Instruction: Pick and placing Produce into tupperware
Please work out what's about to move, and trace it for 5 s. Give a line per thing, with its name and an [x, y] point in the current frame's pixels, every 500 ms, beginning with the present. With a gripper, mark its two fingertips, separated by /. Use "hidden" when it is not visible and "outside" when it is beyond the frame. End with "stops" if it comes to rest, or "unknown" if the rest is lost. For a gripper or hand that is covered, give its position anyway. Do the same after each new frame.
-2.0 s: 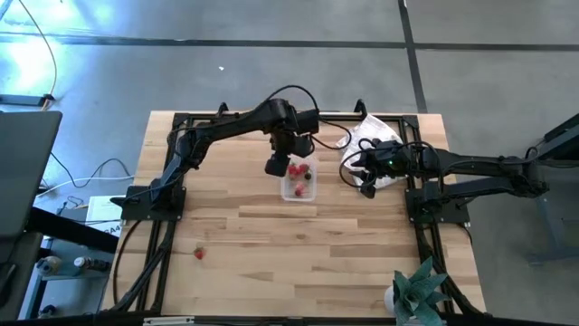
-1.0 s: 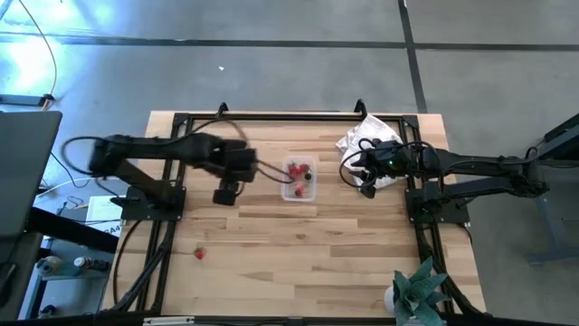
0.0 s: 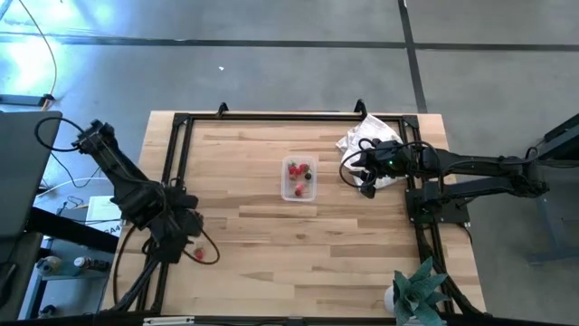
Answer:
robot's left gripper: [197, 232]/[193, 243] [184, 240]/[191, 247] [201, 250]/[209, 256] [193, 251]/[201, 257] [199, 245]/[197, 256] [196, 255]/[189, 260] [203, 256]/[196, 259] stops

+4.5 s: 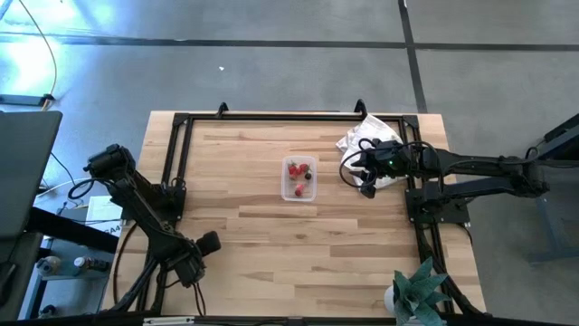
red strawberry: hidden hidden hidden hidden hidden hidden hidden hidden [285, 211] [293, 196] [301, 182]
robot's left gripper: [204, 252]/[194, 256] [205, 252]/[195, 256] [205, 253]/[195, 257] [205, 252]/[195, 256] [205, 253]/[195, 257] [205, 258]/[198, 262] [231, 263]/[225, 269] [266, 237]/[262, 244] [301, 184]/[299, 193] [312, 165]/[311, 174] [307, 166]/[304, 173]

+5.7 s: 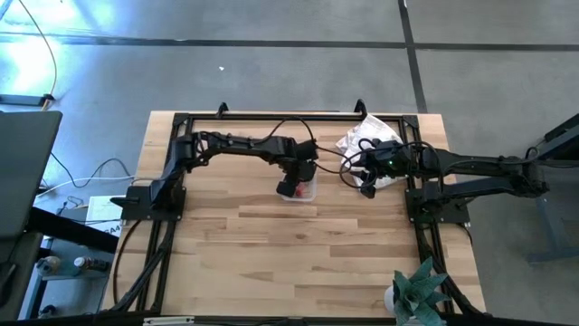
robot's left gripper: [302, 175]/[299, 181] [302, 176]/[299, 183] [302, 177]/[299, 183] [302, 175]/[298, 186] [298, 165]/[294, 174] [285, 156]/[283, 163] [265, 148]/[264, 153] [243, 153]/[243, 155] [226, 149]/[226, 151] [228, 159]/[227, 161] [199, 135]/[200, 137]

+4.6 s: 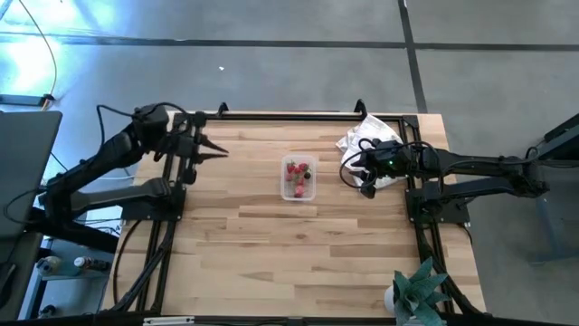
robot's left gripper: [229, 154]/[228, 156] [192, 133]/[193, 135] [167, 142]/[168, 144] [194, 135]/[195, 137] [213, 142]/[214, 143] [217, 142]/[218, 144] stops
robot's right gripper: [350, 172]/[351, 166] [350, 172]/[351, 166] [350, 172]/[351, 165] [341, 164]/[344, 160] [365, 127]/[363, 120] [426, 124]/[422, 115] [427, 134]/[424, 127] [440, 136]/[438, 129] [426, 137]/[424, 130] [399, 149]/[397, 144] [371, 161]/[371, 161]

